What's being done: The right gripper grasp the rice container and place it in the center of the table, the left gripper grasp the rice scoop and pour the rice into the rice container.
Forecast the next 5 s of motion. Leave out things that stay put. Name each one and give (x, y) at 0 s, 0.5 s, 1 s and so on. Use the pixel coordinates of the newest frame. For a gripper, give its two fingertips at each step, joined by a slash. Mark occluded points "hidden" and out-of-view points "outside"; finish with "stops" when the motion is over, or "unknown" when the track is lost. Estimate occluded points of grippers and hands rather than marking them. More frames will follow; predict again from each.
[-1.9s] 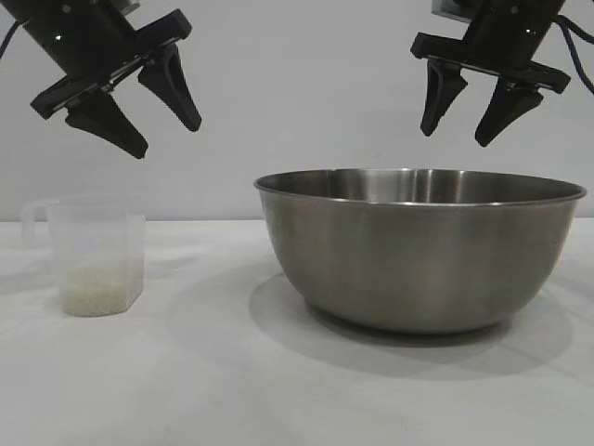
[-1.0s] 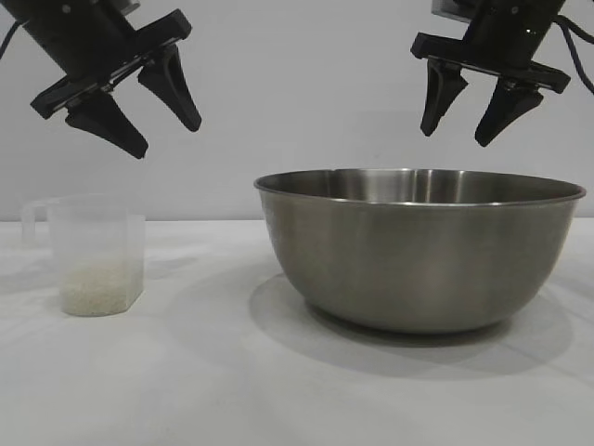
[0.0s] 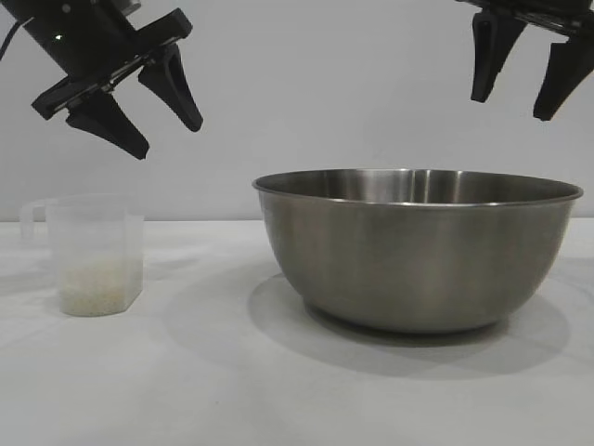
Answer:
steel bowl: (419, 243) (409, 242) (399, 241) (392, 241) (379, 242) (308, 243) (317, 243) stops
right gripper: (478, 99)/(542, 118) (485, 128)/(550, 146) (493, 156)/(559, 173) (499, 191)/(559, 206) (490, 242)/(517, 250) (427, 236)/(434, 239) (441, 234)/(453, 238) (460, 172)/(503, 181) (480, 110)/(553, 124) (576, 25)/(592, 36) outside

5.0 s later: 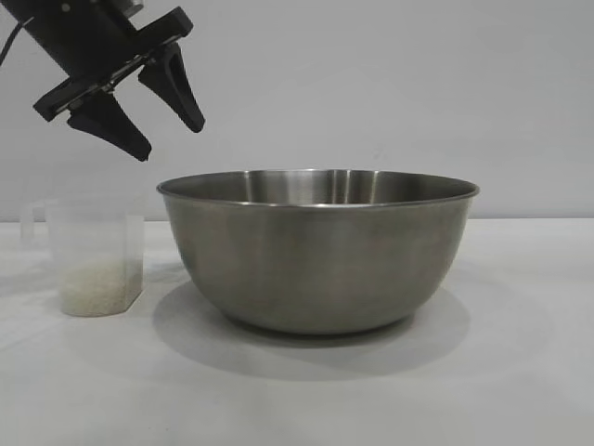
left gripper: (146, 156)/(200, 127) (145, 157)/(199, 129) (144, 158)/(198, 131) (139, 134)/(192, 108) (69, 58)/(124, 41) outside outside outside outside outside outside

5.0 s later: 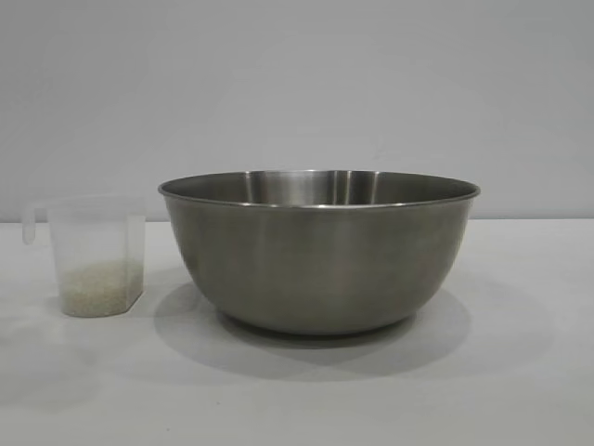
clear plastic measuring cup: (95, 253) (95, 253) (95, 253) (96, 253) (97, 253) (102, 252) (122, 222) (146, 127) (186, 66) (244, 42) (275, 42)
left gripper: outside outside (32, 236)/(7, 199) (43, 237)/(22, 203) (49, 240)/(33, 210) (62, 221)/(63, 225) (84, 189)/(95, 196) (107, 106)/(126, 94) (155, 48)/(174, 31) (231, 16)/(242, 11) (286, 0)/(289, 0)

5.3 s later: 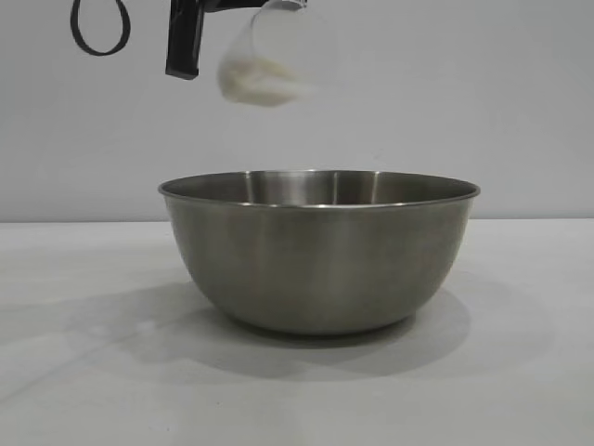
clear plastic measuring cup: (277, 56) (271, 66) (278, 70) (279, 73) (277, 72) (285, 64) (256, 46) (154, 67) (83, 166) (69, 238) (84, 242)
left gripper: (303, 0)/(303, 0) (306, 15)/(310, 3) (315, 20)/(321, 7) (319, 25)/(327, 12) (319, 25)/(327, 12) (319, 11)/(325, 4) (260, 4)/(256, 1) (146, 27)/(136, 27) (81, 119)/(69, 122) (55, 204)/(38, 196) (36, 242)/(11, 210)

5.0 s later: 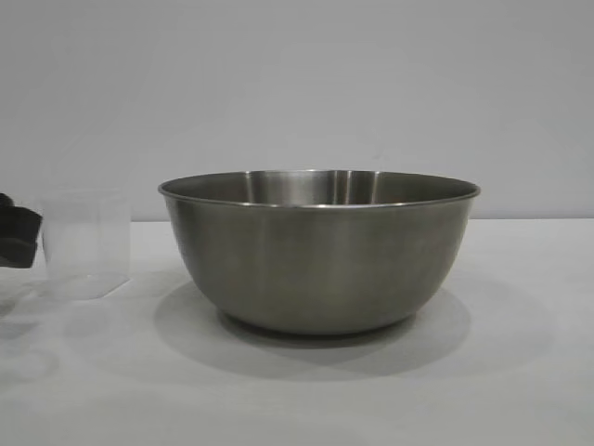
left gripper: (36, 242)/(11, 210) (0, 221)/(0, 185) (9, 133)/(0, 116) (11, 177)/(0, 161) (4, 146)/(0, 148) outside outside outside outside outside outside

